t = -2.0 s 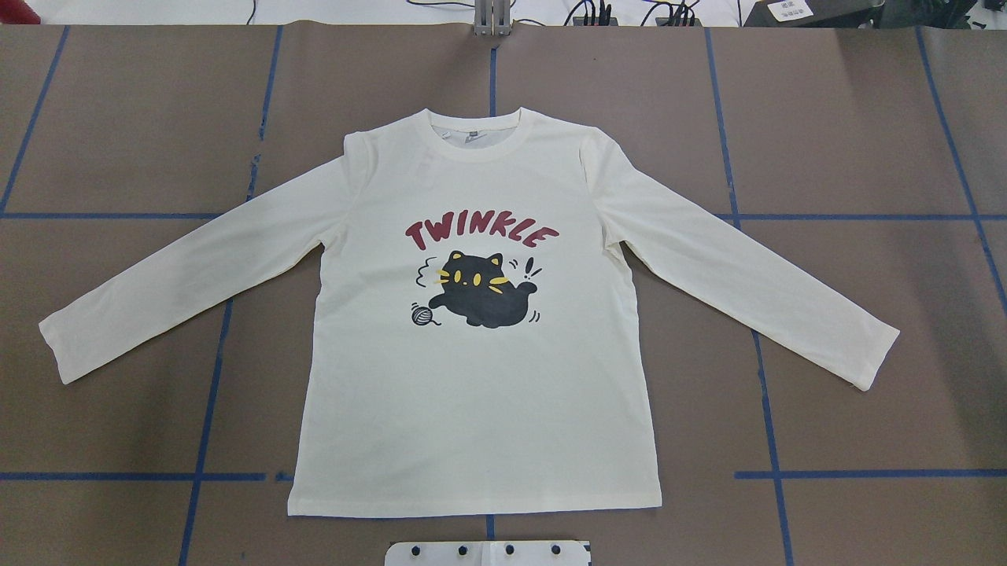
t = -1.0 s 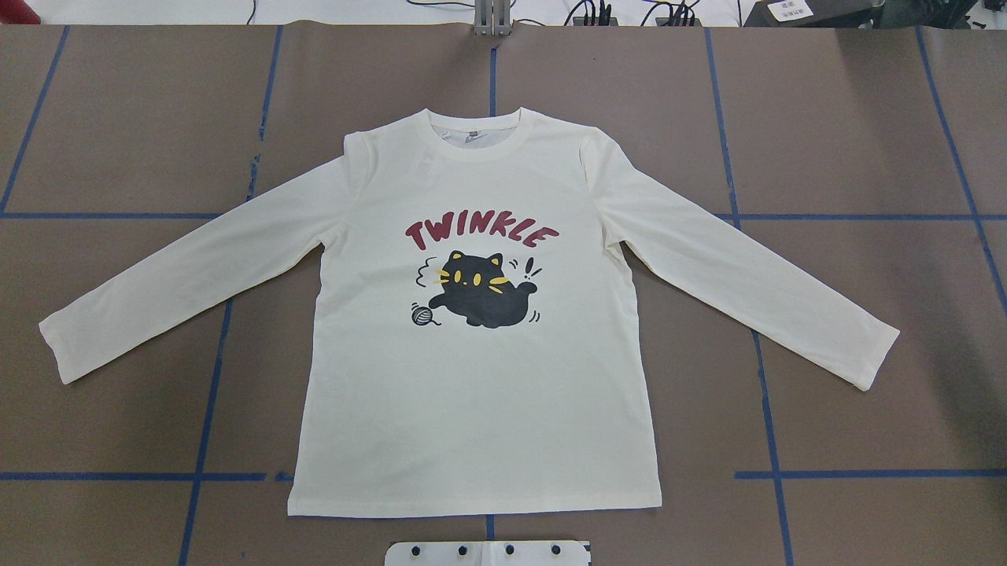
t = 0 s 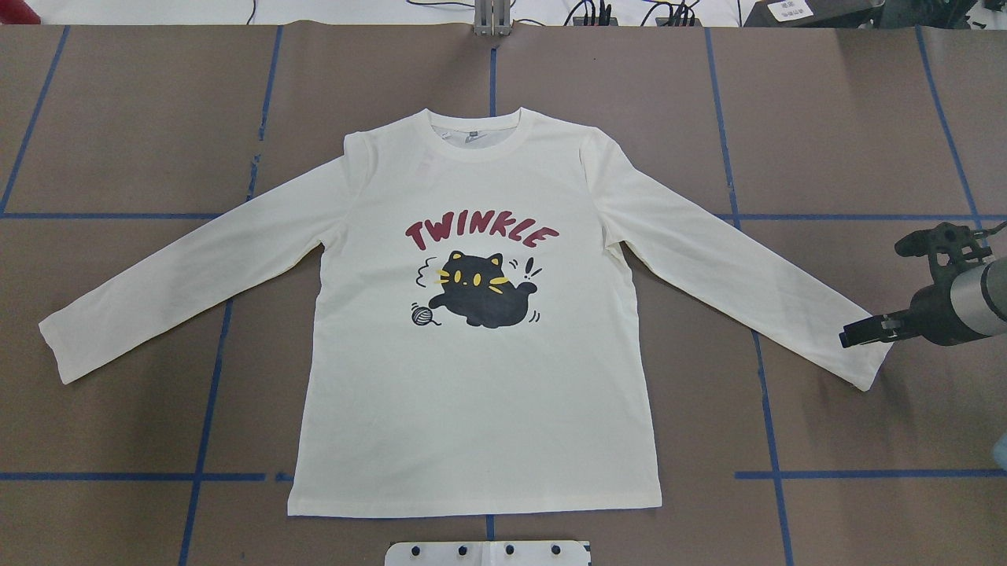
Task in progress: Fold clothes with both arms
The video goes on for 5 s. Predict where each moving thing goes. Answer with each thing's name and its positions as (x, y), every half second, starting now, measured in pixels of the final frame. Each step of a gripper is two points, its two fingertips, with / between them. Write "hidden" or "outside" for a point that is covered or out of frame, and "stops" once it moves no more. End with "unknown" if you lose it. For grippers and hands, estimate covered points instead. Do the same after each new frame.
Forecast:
white long-sleeve cat shirt: (475, 308) (475, 308) (475, 308) (475, 308) (475, 308) (475, 308) (475, 308) (466, 306) (454, 305) (444, 309) (442, 311)
robot's right gripper: (845, 340)/(899, 333) (847, 353)/(903, 348) (848, 355)/(903, 351) (849, 354)/(904, 351) (853, 354)/(906, 351) (869, 354)/(878, 353) (862, 335)/(864, 335) (768, 236)/(770, 236) (600, 134)/(602, 134) (412, 127)/(414, 127) (375, 175)/(377, 175)

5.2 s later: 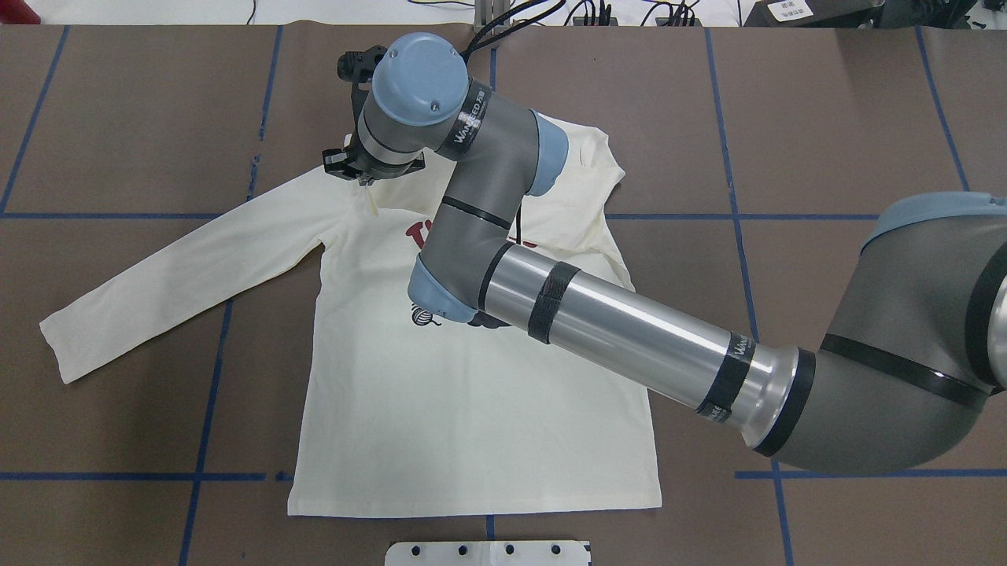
robot's left gripper: outside outside outside outside outside/(8, 257) (11, 326)/(69, 303) (12, 342)/(71, 320) (22, 352)/(81, 333) (28, 354)/(80, 337) (38, 351)/(76, 339) (48, 349)/(71, 341)
robot's right gripper: (364, 179)/(366, 179) (314, 180)/(333, 178) (287, 182)/(352, 182) (380, 165)/(445, 169) (575, 148)/(641, 146) (630, 153)/(696, 147) stops

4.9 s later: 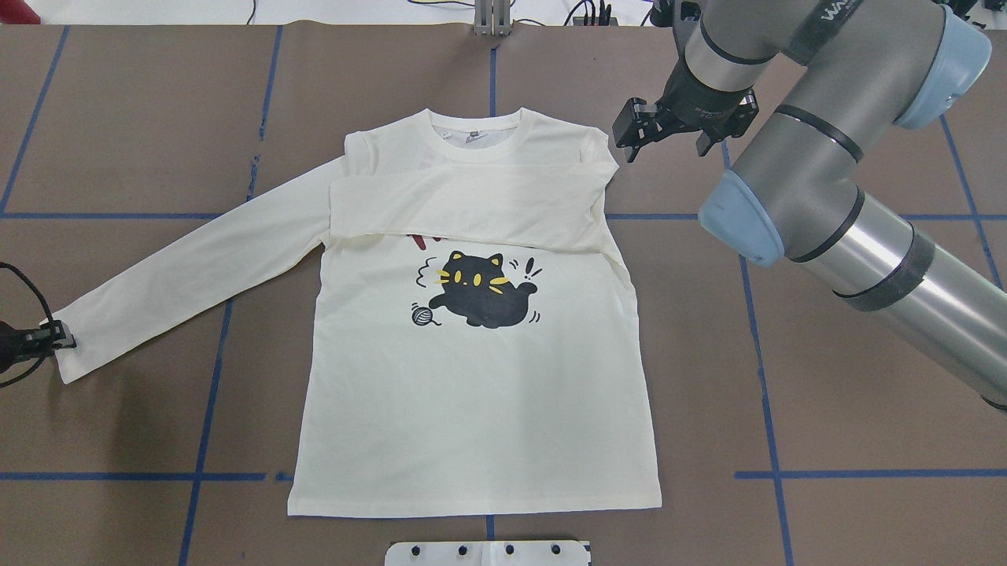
white long-sleeve cat shirt: (441, 314) (441, 314) (441, 314) (441, 314) (440, 315) (437, 318) (438, 319) (445, 318) (455, 318) (464, 318) (470, 319)
robot's left gripper: (46, 349)/(72, 341) (47, 349)/(71, 341) (22, 356)/(80, 337) (24, 361)/(83, 341) (33, 361)/(83, 345) (54, 356)/(74, 349) (74, 351)/(76, 350) (124, 307)/(126, 306) (245, 185)/(247, 184) (402, 94)/(405, 94) (528, 103)/(531, 102)
robot's right gripper: (630, 157)/(695, 151) (630, 157)/(696, 151) (630, 156)/(696, 150) (631, 157)/(696, 151) (632, 156)/(698, 150) (632, 155)/(698, 149) (646, 159)/(712, 153) (698, 192)/(766, 188) (750, 225)/(819, 222) (759, 225)/(829, 222) (758, 222)/(828, 220)

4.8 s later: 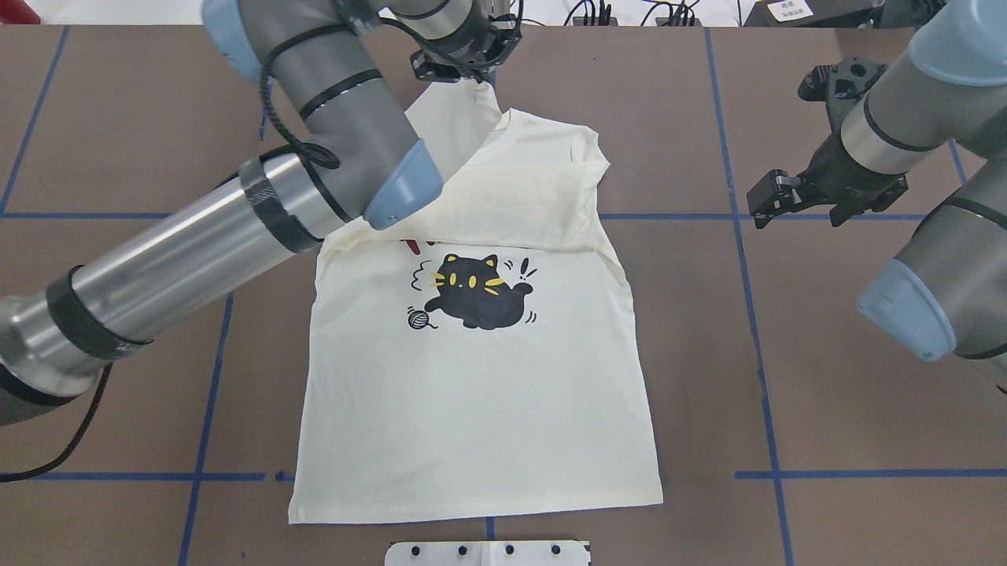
robot's left gripper: (479, 81)/(482, 80) (547, 126)/(549, 125) (594, 157)/(598, 155) (564, 172)/(605, 158) (478, 186)/(533, 174) (348, 199)/(406, 201) (242, 249)/(304, 259) (206, 266)/(270, 276) stops
robot's right gripper: (759, 223)/(829, 221) (757, 221)/(827, 219) (758, 218)/(828, 216) (757, 217)/(827, 215) (747, 215)/(816, 215) (699, 234)/(766, 239) (642, 340)/(710, 344) (610, 451)/(673, 453) (613, 478)/(676, 480) (617, 480)/(680, 483) (630, 485)/(670, 487)

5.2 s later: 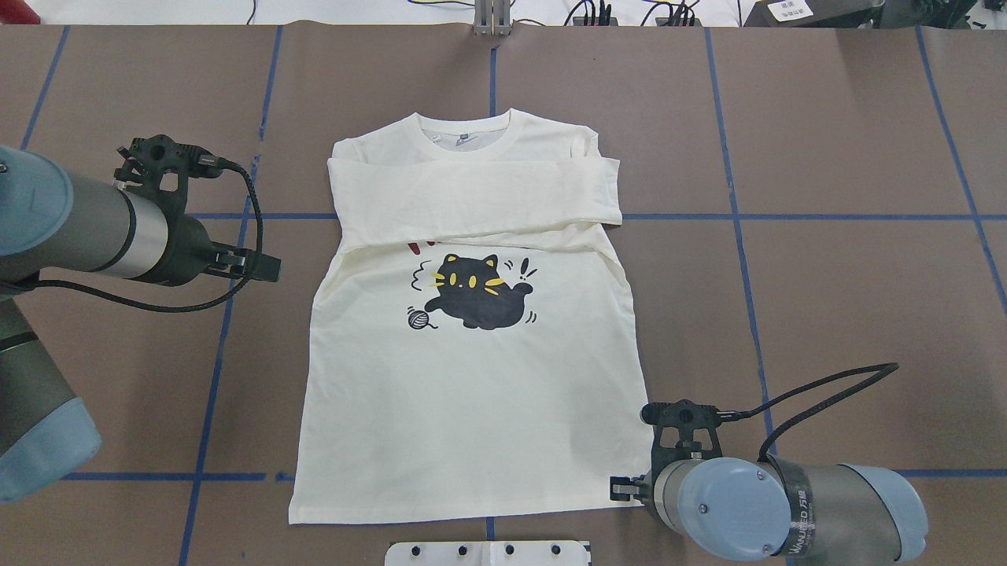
robot's left gripper: (212, 262)/(275, 273) (212, 262)/(276, 273) (211, 270)/(274, 277) (253, 384)/(314, 374) (285, 500)/(348, 479) (278, 511)/(339, 489) (271, 509)/(328, 489) (282, 506)/(319, 493) (290, 508)/(315, 499) (297, 510)/(302, 508) (302, 511)/(304, 510)
robot's right gripper: (634, 486)/(665, 488) (643, 489)/(653, 490) (638, 486)/(640, 486) (635, 463)/(637, 463) (633, 454)/(634, 454) (628, 450)/(630, 450) (628, 450)/(629, 450) (627, 447)/(629, 447) (628, 445)/(629, 445) (629, 443)/(631, 444) (644, 441)/(645, 441)

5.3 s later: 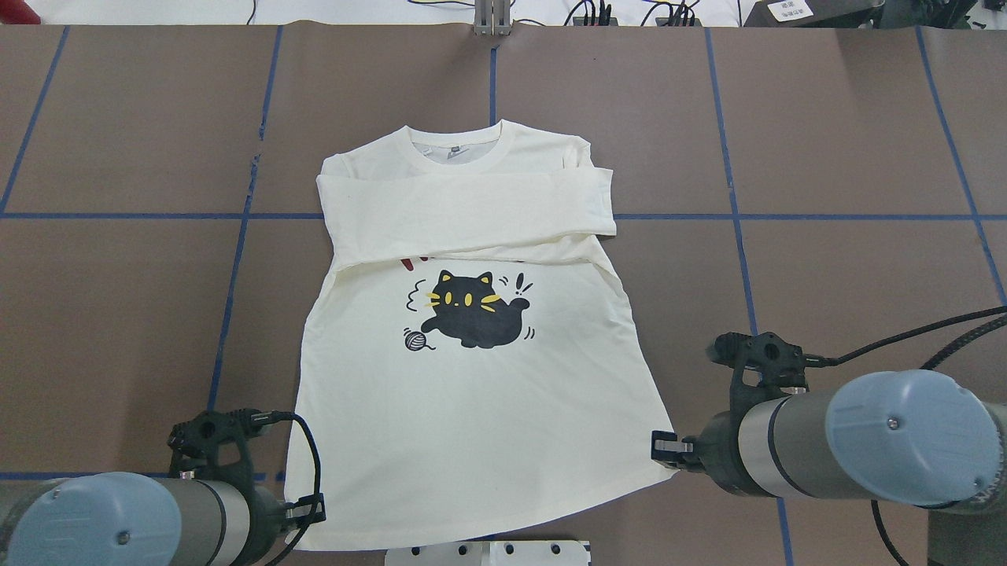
white long-sleeve cat shirt: (467, 338) (496, 388) (495, 389) (491, 343) (492, 311) (493, 297) (490, 289) stops
robot's left gripper: (298, 517)/(301, 516) (317, 551)/(320, 551) (322, 560)/(325, 559) (305, 463)/(308, 462) (313, 361)/(316, 361) (298, 288)/(301, 287) (305, 252)/(307, 251) (326, 231)/(327, 230) (331, 223)/(333, 222) (330, 218)/(331, 218) (314, 215)/(350, 200)
robot's right gripper: (668, 460)/(670, 460) (713, 538)/(715, 538) (705, 503)/(707, 503) (663, 365)/(665, 365) (669, 265)/(670, 265) (665, 220)/(666, 221) (657, 186)/(658, 186) (633, 173)/(635, 174) (624, 169)/(626, 169) (624, 170)/(625, 170) (615, 175)/(637, 182)

